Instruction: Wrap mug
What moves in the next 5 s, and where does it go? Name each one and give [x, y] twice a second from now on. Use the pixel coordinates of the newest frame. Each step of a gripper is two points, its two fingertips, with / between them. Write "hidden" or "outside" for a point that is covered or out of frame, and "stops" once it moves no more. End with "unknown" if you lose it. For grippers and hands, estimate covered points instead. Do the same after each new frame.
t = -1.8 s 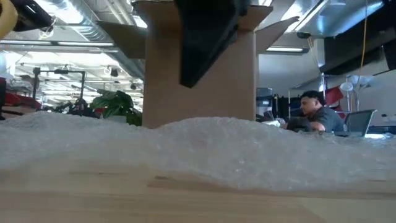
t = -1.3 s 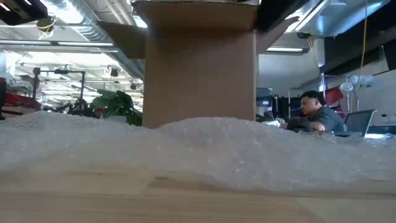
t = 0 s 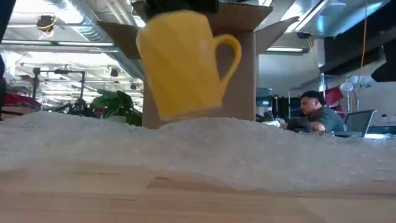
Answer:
yellow mug: [183, 66] [189, 107] [183, 108] stops
bubble wrap sheet: [198, 152] [198, 147] [198, 152] [198, 157] stops
left gripper: [171, 43]/[168, 34] [181, 87]/[179, 79] [177, 84]/[176, 77] [180, 80]/[179, 73] [182, 67]/[182, 59] [165, 49]/[163, 41] [128, 75]/[124, 63] [119, 75]/[117, 69] [116, 76]/[114, 71] [114, 72]/[113, 66] [112, 69]/[112, 62]

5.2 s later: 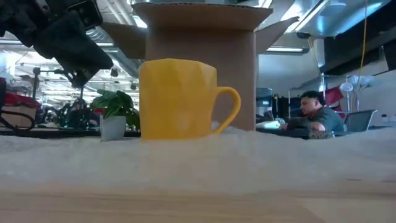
yellow mug: [181, 110] [181, 110] [181, 110] [181, 110] [181, 110] [181, 110] [178, 109] [175, 108] [171, 108] stops
bubble wrap sheet: [198, 160] [190, 145] [180, 129] [170, 111] [164, 102] [164, 102] [146, 108] [129, 115] [111, 121] [111, 123] [112, 125]
left gripper: [111, 68]/[111, 61] [104, 64]/[105, 59] [97, 57]/[98, 58] [90, 48]/[90, 58] [80, 43]/[79, 55] [77, 34]/[77, 46] [87, 42]/[85, 54] [96, 51]/[92, 61] [105, 59]/[99, 68] [107, 55]/[101, 64] [105, 55]/[99, 62]
right gripper: outside [280, 55]/[285, 48] [215, 40]/[219, 35] [133, 22]/[136, 17] [127, 40]/[133, 40] [145, 46]/[152, 46] [135, 47]/[141, 46] [125, 49]/[130, 46] [114, 50]/[119, 46] [99, 44]/[104, 41] [93, 42]/[99, 39]

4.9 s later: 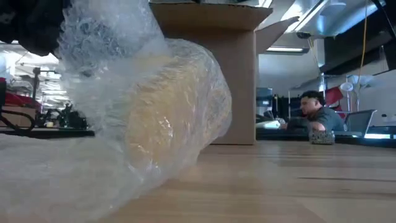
yellow mug: [170, 108] [170, 106] [169, 104] [164, 98] [161, 99] [158, 98] [145, 95] [132, 91] [131, 91] [134, 92] [146, 96]
bubble wrap sheet: [111, 124] [117, 127] [136, 133] [202, 142] [217, 131] [211, 135] [181, 130] [151, 125] [146, 125] [148, 127] [164, 142]
left gripper: [108, 53]/[102, 61] [90, 66]/[87, 66] [80, 79]/[79, 73] [105, 78]/[102, 75] [129, 37]/[124, 44] [132, 9]/[126, 21] [108, 8]/[107, 19] [85, 6]/[87, 16] [64, 7]/[69, 18] [53, 9]/[59, 24] [3, 3]/[15, 15]
right gripper: [87, 40]/[93, 37] [119, 49]/[125, 47] [148, 54]/[155, 54] [158, 46]/[167, 46] [157, 45]/[166, 45] [153, 41]/[162, 41] [145, 46]/[155, 46] [138, 52]/[147, 52] [133, 59]/[142, 59] [136, 69]/[145, 69] [147, 84]/[156, 84]

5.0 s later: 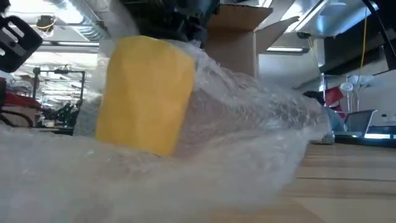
yellow mug: [146, 96] [168, 102] [181, 106] [194, 110] [194, 110] [194, 110] [197, 108] [196, 108] [194, 108] stops
bubble wrap sheet: [164, 142] [170, 152] [173, 152] [176, 152] [176, 152] [176, 152] [179, 155] [179, 155] [177, 152] [175, 150] [181, 133]
left gripper: [3, 3]/[15, 15] [0, 1]/[6, 3] [2, 1]/[10, 2] [3, 1]/[14, 1] [6, 5]/[20, 2] [5, 5]/[17, 2] outside outside outside outside [34, 75]/[48, 63]
right gripper: [147, 84]/[156, 84] [162, 105]/[170, 105] [175, 90]/[183, 90] [189, 76]/[195, 74] [186, 46]/[191, 45] [197, 69]/[202, 67] [193, 118]/[199, 116] [192, 119]/[198, 118] [190, 119]/[196, 118] [188, 119]/[194, 118] [188, 115]/[194, 114]

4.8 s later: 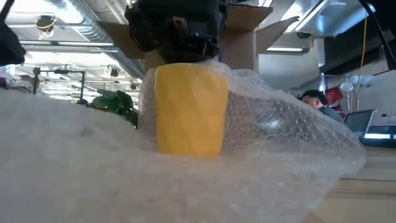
bubble wrap sheet: [173, 149] [194, 110] [213, 105] [224, 103] [226, 97] [228, 97] [231, 99] [230, 107] [229, 111] [246, 109] [254, 105]
left gripper: [3, 77]/[22, 61] [80, 72]/[89, 67] [103, 29]/[102, 34] [151, 21]/[144, 28] [161, 17]/[155, 25] [141, 16]/[135, 20] [116, 17]/[110, 14] [137, 31]/[131, 43] [165, 29]/[157, 43] [144, 19]/[137, 24] [85, 67]/[75, 48]
right gripper: [187, 119]/[193, 118] [190, 110]/[196, 109] [189, 94]/[195, 92] [191, 87]/[197, 86] [196, 89]/[202, 88] [201, 80]/[207, 79] [206, 68]/[212, 66] [197, 48]/[204, 46] [197, 41]/[204, 40] [193, 52]/[199, 50] [189, 102]/[195, 101]

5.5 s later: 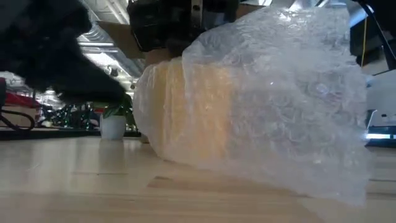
yellow mug: [192, 108] [188, 108] [187, 107] [187, 107] [189, 107] [194, 107] [168, 102] [143, 99] [131, 103] [123, 108] [124, 109]
bubble wrap sheet: [257, 105] [263, 105] [264, 112] [260, 115] [260, 116] [258, 114] [179, 105] [149, 112] [155, 119] [145, 118] [145, 118]
left gripper: [124, 99]/[123, 90] [149, 61]/[143, 67] [159, 45]/[152, 56] [160, 47]/[153, 56] [153, 40]/[146, 52] [116, 67]/[109, 60] [95, 64]/[90, 65] [100, 36]/[103, 51] [104, 23]/[106, 40] [101, 19]/[98, 35] [99, 15]/[96, 31]
right gripper: [187, 105]/[193, 104] [182, 90]/[189, 89] [175, 64]/[182, 62] [177, 73]/[185, 72] [183, 85]/[191, 84] [187, 96]/[195, 95] [163, 92]/[171, 92] [143, 81]/[150, 81] [136, 74]/[144, 74] [133, 73]/[141, 73] [136, 74]/[145, 74]

